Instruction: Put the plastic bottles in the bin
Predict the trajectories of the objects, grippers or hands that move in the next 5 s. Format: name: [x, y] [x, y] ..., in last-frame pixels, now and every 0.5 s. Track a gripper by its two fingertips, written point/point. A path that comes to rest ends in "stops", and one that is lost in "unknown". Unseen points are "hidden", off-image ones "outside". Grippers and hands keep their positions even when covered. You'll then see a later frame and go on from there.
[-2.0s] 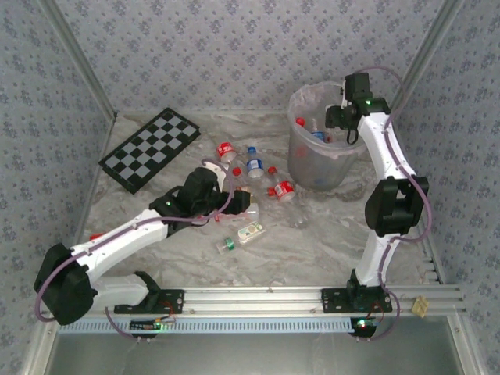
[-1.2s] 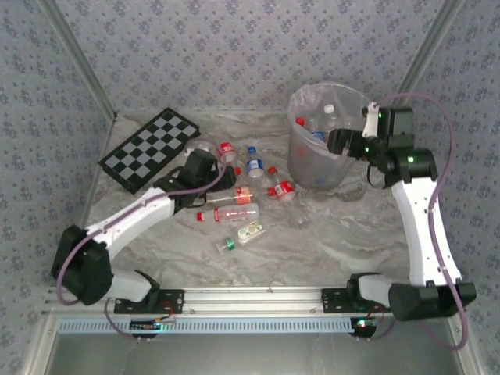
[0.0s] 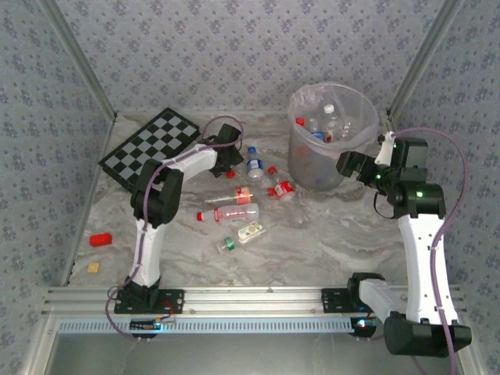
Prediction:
large red-label cola bottle: [223, 150] [232, 141] [256, 146] [270, 160] [273, 159] [311, 105] [330, 114] [349, 123] [342, 130] stops
robot's left gripper: [220, 170]/[234, 160] [227, 151]/[239, 145] [245, 171]/[257, 172] [256, 181]/[267, 186] [258, 180]/[269, 186] [235, 172]/[259, 185] [225, 184]/[249, 194] [225, 185]/[249, 195] [223, 186]/[248, 195] [221, 188]/[247, 197] [222, 195]/[248, 204]
robot's right gripper: [343, 161]/[370, 171] [333, 159]/[359, 165] [294, 138]/[317, 142] [272, 133]/[294, 141] [280, 125]/[292, 130] [331, 65]/[345, 69] [369, 56]/[388, 59] [359, 82]/[377, 83] [341, 106]/[357, 106] [334, 111]/[351, 112] [344, 91]/[367, 93]

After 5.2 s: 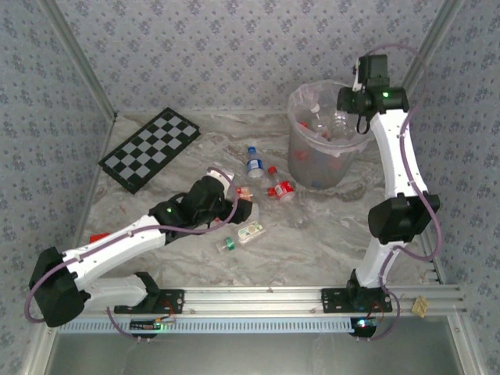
blue-label water bottle: [255, 163] [255, 163] hidden hidden hidden hidden [242, 159] [247, 171] [256, 164] [299, 107] [317, 115]
robot's left gripper: [222, 195]/[248, 203] [221, 197]/[246, 205] [219, 178]/[243, 175] [241, 170]/[264, 165] [246, 177]/[261, 174] [244, 167]/[255, 166] [236, 182]/[245, 185] [239, 185]/[248, 189] [241, 185]/[251, 190] [233, 182]/[253, 193] [223, 197]/[245, 205]
robot's right gripper: [344, 101]/[360, 102] [340, 115]/[358, 118] [341, 110]/[373, 116] [338, 142]/[368, 148] [339, 145]/[368, 152] [321, 135]/[344, 142] [270, 137]/[288, 139] [246, 150]/[259, 151] [252, 149]/[257, 150] [321, 71]/[328, 72] [347, 66]/[355, 66]

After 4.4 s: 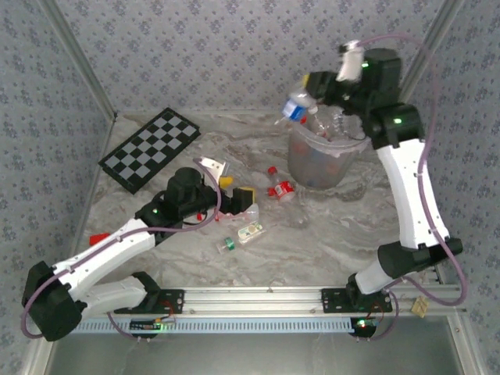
large red-label cola bottle: [336, 133] [335, 134] [335, 135] [334, 136] [324, 141] [319, 143] stops
blue-label water bottle: [297, 105] [315, 114] [333, 123] [342, 131] [335, 140] [332, 146] hidden [332, 147] stops
green-capped bottle: [245, 235] [245, 235] [245, 235] [245, 235] [245, 235] [245, 235] [245, 235] [245, 235] [245, 235] [245, 235] [245, 225]
red-capped bottle with white label: [230, 213] [230, 213] [230, 213] [230, 213] [230, 213] [230, 213] [230, 213] [230, 213] [230, 213] [230, 213] [216, 196]
red-capped bottle with orange label: [237, 196] [237, 196] [237, 196] [237, 196] [234, 197] [231, 197] [231, 197] [231, 197] [231, 197] [231, 197] [223, 171]
translucent lined bin: [329, 134] [329, 134] [329, 134] [329, 134] [322, 139] [317, 143] stops
robot's left gripper: [233, 181]/[254, 191] [224, 197]/[246, 205] [219, 197]/[242, 204] [220, 198]/[243, 205] [219, 199]/[242, 205] [214, 205]/[239, 211] [217, 203]/[242, 209] [207, 197]/[230, 202] [221, 235]/[241, 248] [218, 243]/[233, 254] [227, 240]/[235, 247]
robot's right gripper: [306, 80]/[312, 81] [349, 61]/[357, 62] [347, 93]/[354, 93] [341, 119]/[348, 119] [337, 128]/[343, 130] [331, 116]/[351, 120] [324, 124]/[349, 125] [285, 197]/[303, 188] [281, 189]/[302, 182] [287, 183]/[309, 178] [285, 183]/[307, 179]

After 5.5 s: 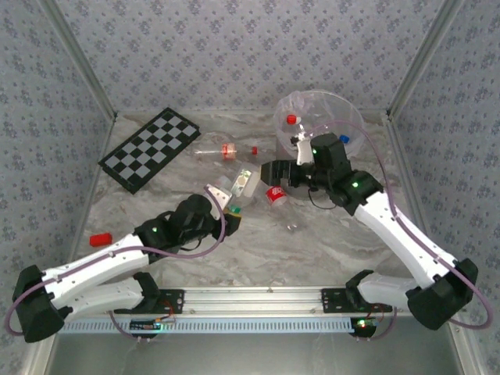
blue-label water bottle: [332, 147] [332, 147] [332, 147] [332, 147] [332, 147] [332, 147] hidden [342, 155] [342, 155] [342, 155] hidden
green-capped bottle: [244, 187] [246, 186] [250, 182] [277, 168] [305, 153] [332, 139] [327, 146] [332, 148] stops
red-capped bottle with white label: [216, 196] [218, 200] [218, 200] [218, 200] [218, 200] [218, 200] [218, 200] [218, 200] [218, 200] [218, 200] [212, 205]
red-capped bottle with orange label: [223, 152] [224, 138] stops
translucent lined bin: [316, 144] [316, 144] [316, 144] [316, 144] [316, 144] [316, 144] [323, 147] stops
robot's left gripper: [230, 210]/[239, 216] [235, 208]/[244, 214] [240, 203]/[249, 209] [234, 193]/[254, 206] [226, 190]/[247, 202] [223, 194]/[244, 204] [225, 198]/[246, 208] [224, 199]/[244, 208] [200, 205]/[226, 213] [191, 213]/[217, 219] [203, 212]/[216, 216]
robot's right gripper: [261, 171]/[284, 169] [244, 166]/[265, 165] [244, 166]/[260, 165] [262, 145]/[275, 143] [329, 93]/[348, 94] [328, 126]/[345, 127] [321, 136]/[346, 138] [334, 116]/[351, 117] [330, 135]/[338, 136] [333, 124]/[350, 127] [332, 132]/[351, 135]

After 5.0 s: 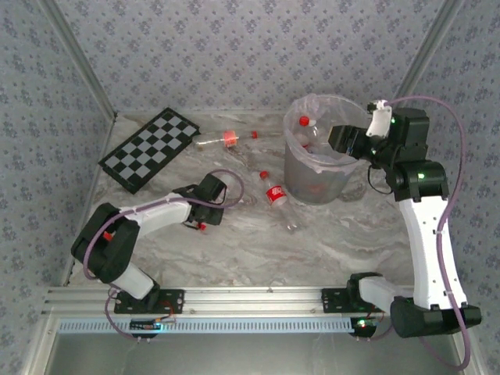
red-capped bottle with white label: [212, 205] [226, 180] [242, 167] [248, 168] [248, 162] [281, 140] [323, 118] [313, 131] [311, 138] [309, 139] [306, 143]
robot's left gripper: [203, 212]/[216, 216] [210, 199]/[219, 201] [232, 188]/[241, 192] [236, 188]/[244, 193] [233, 185]/[247, 193] [224, 182]/[247, 195] [223, 183]/[246, 194] [217, 185]/[242, 196] [216, 187]/[240, 197] [216, 188]/[241, 198] [210, 189]/[236, 195]
robot's right gripper: [332, 132]/[351, 135] [312, 133]/[325, 135] [262, 135]/[282, 133] [249, 144]/[266, 142] [251, 144]/[261, 143] [312, 92]/[325, 93] [338, 92]/[352, 94] [314, 114]/[326, 114] [304, 132]/[323, 131] [327, 113]/[338, 114] [305, 129]/[310, 130]

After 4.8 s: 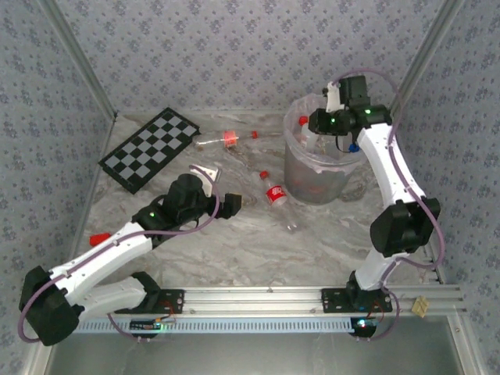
red-capped bottle with white label: [309, 139] [301, 148] [301, 148] [301, 148] [301, 148] [301, 148] [301, 148] hidden hidden hidden hidden
red-capped bottle with orange label: [224, 139] [224, 139] [224, 139] [224, 139] [224, 139] [224, 142] [220, 138] [220, 153] [223, 166] [227, 170] [228, 168]
robot's left gripper: [213, 188]/[239, 196] [208, 192]/[235, 194] [206, 188]/[232, 184] [207, 157]/[221, 136] [208, 154]/[211, 131] [208, 154]/[208, 138] [203, 146]/[206, 135] [198, 126]/[205, 118] [211, 157]/[216, 150] [214, 154]/[218, 146] [217, 151]/[220, 143]
robot's right gripper: [311, 124]/[316, 125] [311, 126]/[320, 127] [320, 127]/[339, 127] [324, 146]/[346, 146] [340, 151]/[364, 153] [344, 155]/[368, 156] [344, 155]/[368, 157] [294, 144]/[313, 140] [237, 163]/[254, 156] [228, 170]/[243, 165] [226, 172]/[241, 167]

